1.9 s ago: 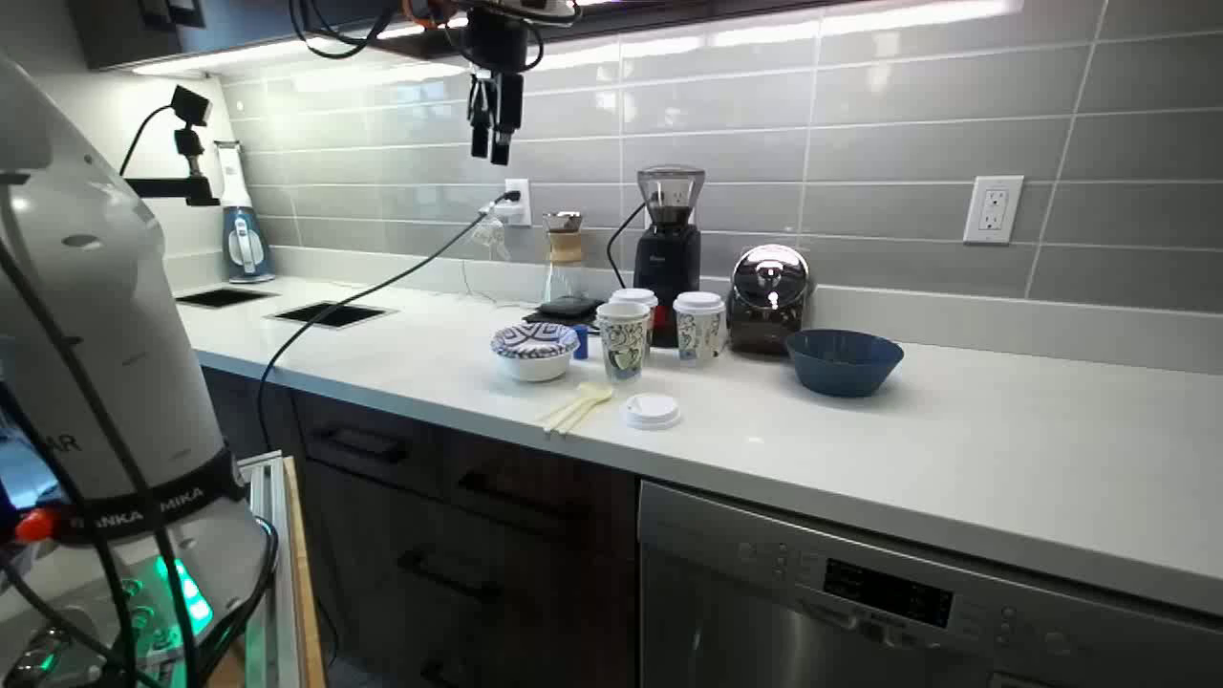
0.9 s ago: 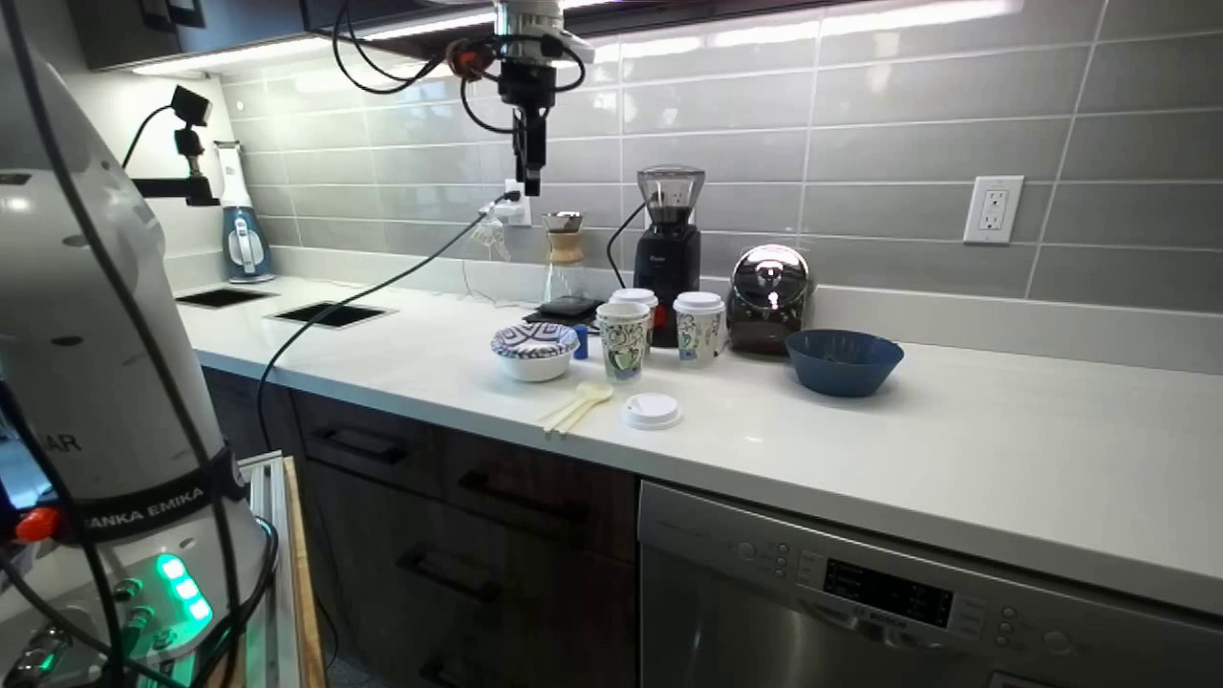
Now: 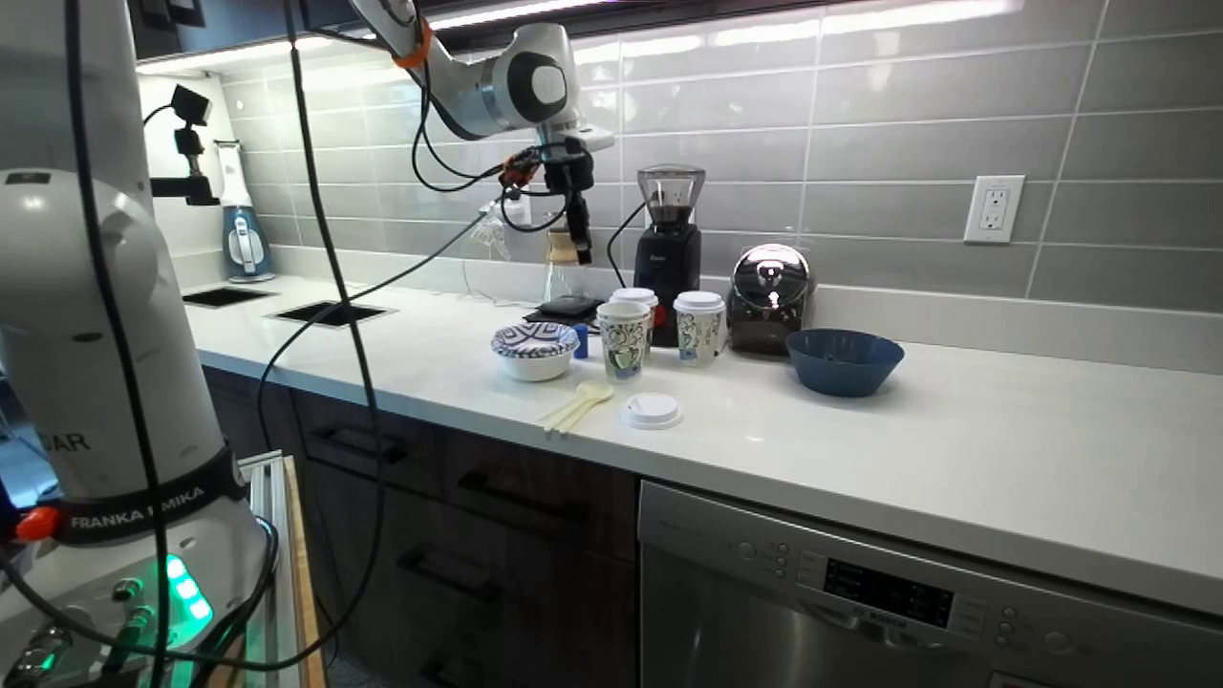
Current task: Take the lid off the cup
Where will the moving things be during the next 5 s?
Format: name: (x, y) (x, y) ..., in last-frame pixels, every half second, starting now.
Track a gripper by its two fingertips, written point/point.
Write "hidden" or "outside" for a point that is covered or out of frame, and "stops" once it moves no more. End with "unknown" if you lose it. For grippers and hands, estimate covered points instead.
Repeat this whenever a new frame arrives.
gripper: (586, 262)/(587, 249) (604, 272)/(606, 260) (624, 282)/(627, 271) (629, 291)/(632, 280) (631, 296)/(635, 286) (630, 297)/(636, 286) (628, 298)/(635, 287) (629, 302)/(635, 291) (633, 298)/(637, 288) stops

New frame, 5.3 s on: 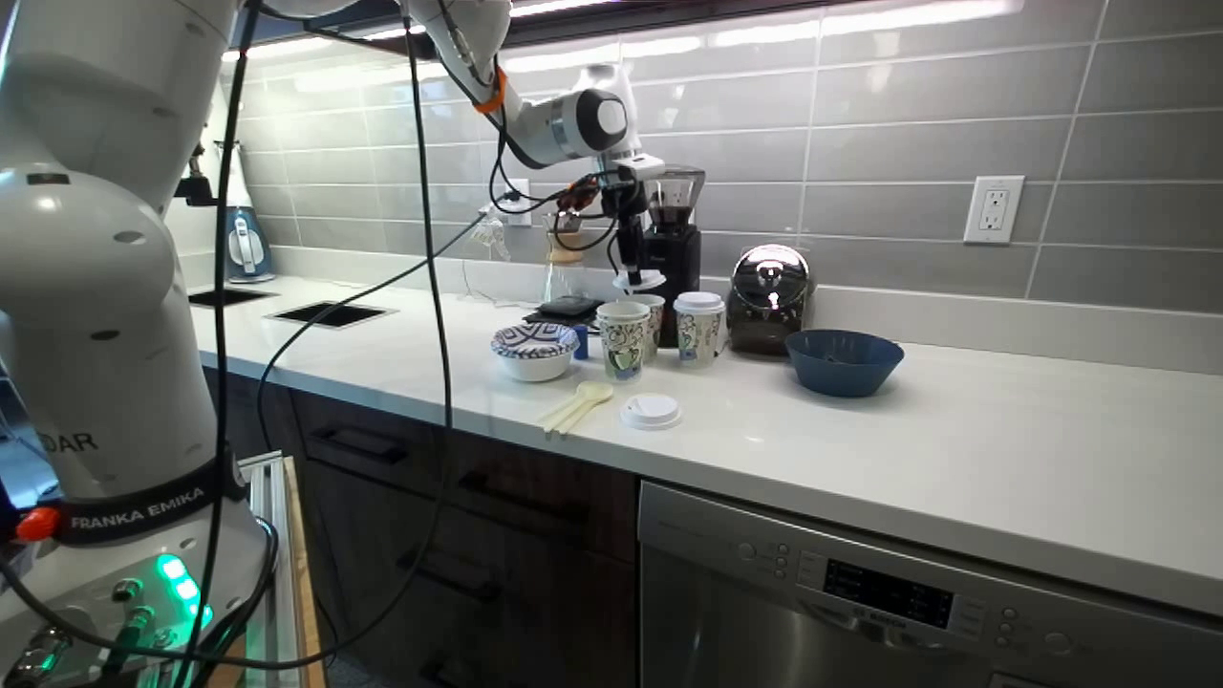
white plastic cup lid: (638, 281) (657, 251) (686, 244) (685, 260) (678, 279) (673, 315) (670, 389) (669, 409) stops
gripper: (636, 283)/(640, 273) (658, 248)/(663, 236) (686, 244)/(692, 230) (688, 257)/(688, 242) (684, 285)/(674, 272) (677, 319)/(661, 307) (671, 350)/(652, 333) (637, 293)/(623, 279) (639, 245)/(634, 235) (643, 255)/(638, 244) (680, 304)/(674, 286)

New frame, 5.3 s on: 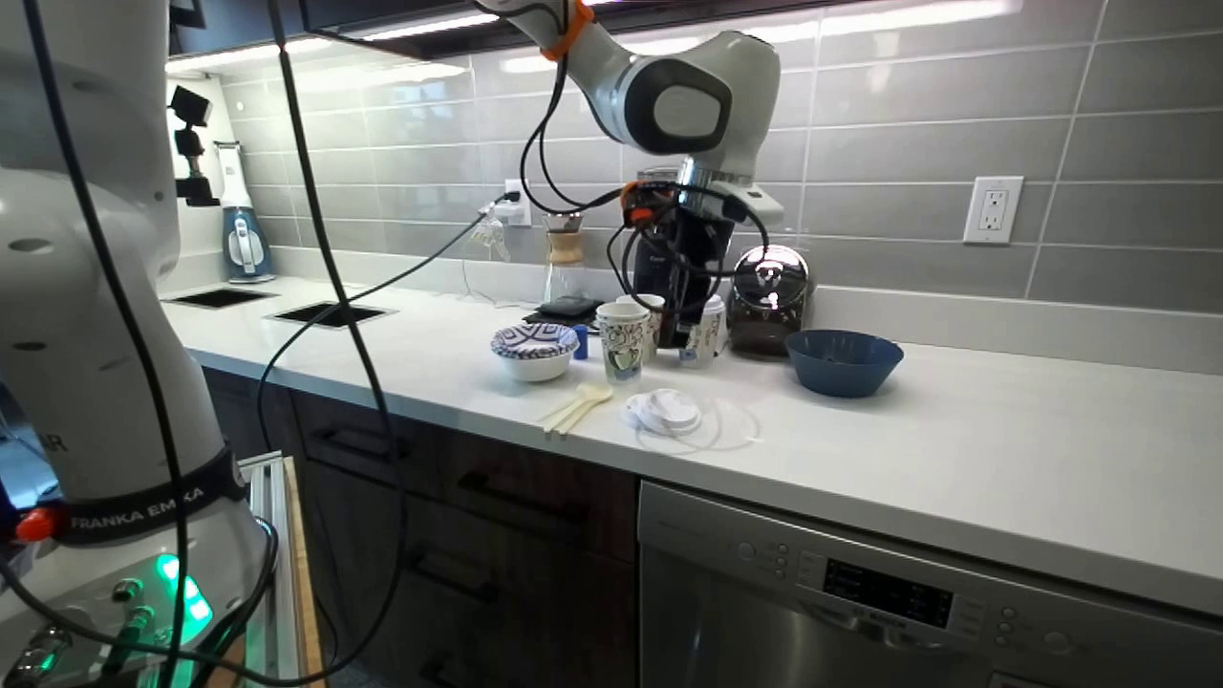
gripper: (678, 345)/(673, 320) (676, 352)/(670, 323) (683, 388)/(666, 349) (686, 416)/(668, 371) (676, 432)/(656, 388) (674, 426)/(653, 384) (683, 424)/(658, 387) (693, 425)/(664, 392) (687, 423)/(659, 391) stops

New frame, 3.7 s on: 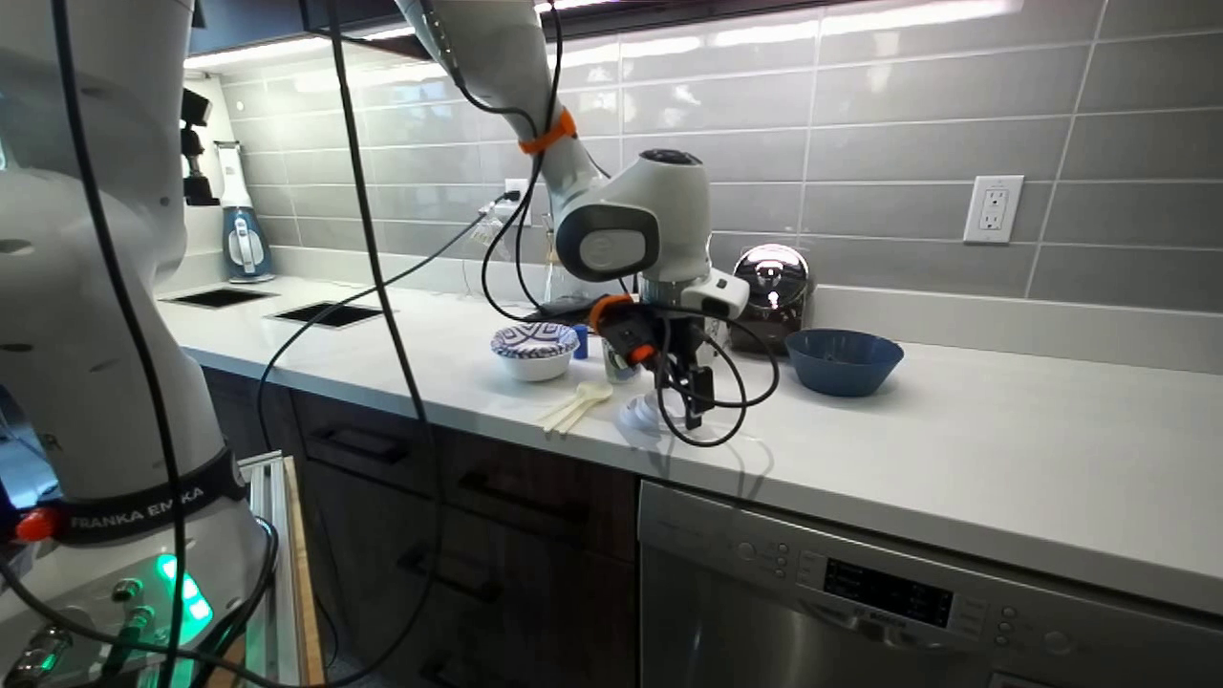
white plastic cup lid: (665, 409) (665, 408) (665, 408) (665, 407) (665, 409) (667, 409) (667, 409) (660, 401) (646, 399) (635, 392) (636, 396)
gripper: (692, 425)/(662, 393) (684, 420)/(656, 388) (682, 419)/(655, 387) (681, 421)/(654, 389) (680, 422)/(655, 390) (680, 421)/(658, 390) (680, 421)/(658, 391) (672, 414)/(651, 385) (657, 415)/(635, 387) (649, 404)/(625, 379) (655, 398)/(628, 375)

